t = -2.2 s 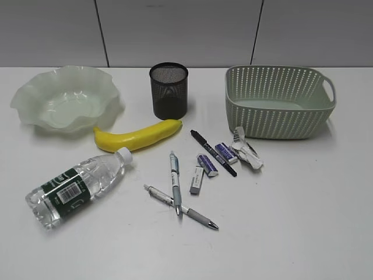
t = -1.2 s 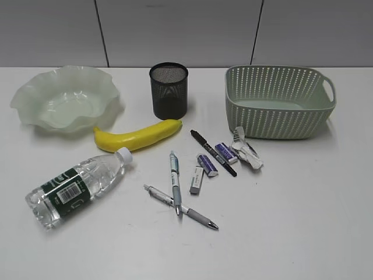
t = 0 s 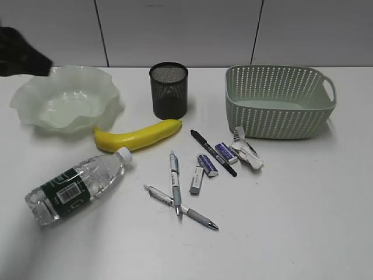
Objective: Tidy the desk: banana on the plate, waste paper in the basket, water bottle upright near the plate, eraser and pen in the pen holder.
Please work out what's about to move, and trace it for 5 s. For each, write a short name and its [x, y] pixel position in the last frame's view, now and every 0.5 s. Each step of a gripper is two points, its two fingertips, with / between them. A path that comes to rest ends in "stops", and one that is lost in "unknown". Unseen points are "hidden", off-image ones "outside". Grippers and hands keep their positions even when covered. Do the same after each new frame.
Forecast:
yellow banana: [138, 138] [138, 138] [142, 132] [147, 124] [153, 117] [109, 93] [51, 64] [73, 100] [76, 101] stops
robot's left gripper: [32, 64]/[46, 68] [140, 101]/[150, 115] [144, 122]/[155, 138] [149, 130]/[155, 139] [161, 119]/[167, 130] [158, 48]/[167, 59] [63, 49]/[76, 54] [68, 70]/[88, 76] [2, 5]/[29, 12] outside outside

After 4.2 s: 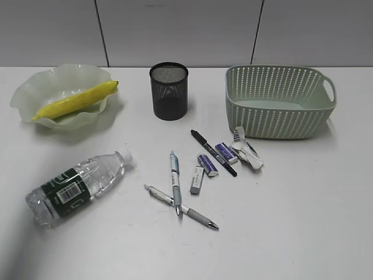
crumpled waste paper: [247, 149] [247, 149] [247, 149] [247, 149] [247, 149] [247, 149] hidden hidden hidden hidden [288, 110]
robot's right gripper: outside outside outside outside [273, 166]/[294, 141] [245, 172]/[265, 155] [249, 165]/[250, 164] [259, 90]/[260, 90] [279, 91]/[290, 88] [271, 65]/[300, 55] [361, 93]/outside

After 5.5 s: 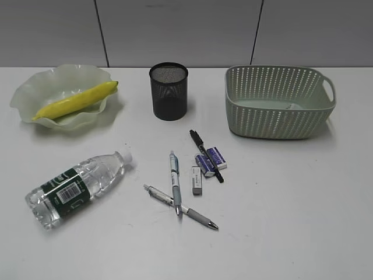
water bottle with green label: [78, 187] [78, 187] [78, 187] [78, 187] [78, 187] [60, 166] [41, 145] [32, 123] [51, 117] [62, 142] [68, 134]
robot's left gripper: outside outside [13, 126]/[33, 133] [88, 154]/[109, 172] [91, 168]/[108, 186] [92, 158]/[109, 172] [48, 127]/[74, 137] [8, 99]/[39, 97] [33, 103]/[62, 104] [49, 118]/[76, 121] [59, 116]/[85, 119]

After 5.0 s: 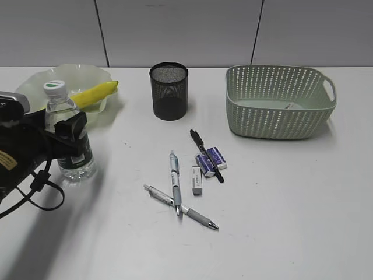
water bottle with green label: [68, 133] [69, 138] [65, 141] [50, 139] [44, 138] stops
robot's left gripper: [58, 117]/[84, 120] [65, 123]/[91, 128] [59, 130]/[90, 135] [38, 126]/[71, 129] [29, 125]/[63, 130] [24, 111]/[61, 116] outside/[22, 57] outside/[13, 62] outside outside outside

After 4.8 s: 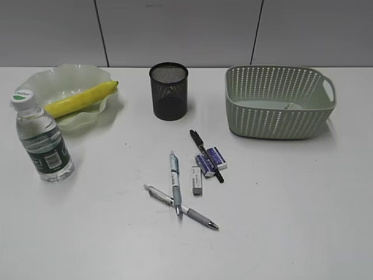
light blue pen: [175, 183] [175, 183] [175, 183] [175, 183] [176, 182] [176, 171] [171, 109] [164, 46] [159, 40] [161, 61] [167, 81]
grey and white pen: [181, 207] [181, 207] [181, 207] [181, 207] [183, 206] [189, 201] stops
robot's right gripper: outside [343, 127]/[366, 113] [218, 146]/[235, 136] [173, 152]/[195, 149] [169, 178]/[188, 175] [172, 174]/[178, 173] [160, 115]/[166, 115] [157, 40]/[163, 39] [154, 34]/[159, 33] [156, 57]/[161, 56] [156, 60]/[173, 54]

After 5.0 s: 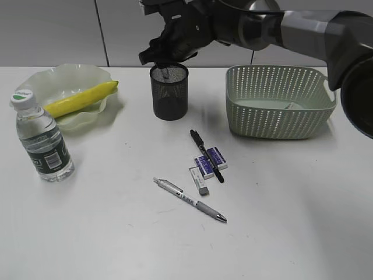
robot's left gripper: outside outside outside outside outside outside [69, 96]/[92, 89] [176, 121]/[197, 111] [181, 131]/[201, 123] [192, 141]/[211, 134] [190, 141]/[207, 134]
robot's right gripper: [156, 60]/[173, 54] [170, 52]/[191, 45] [218, 57]/[237, 49] [355, 115]/outside outside stops

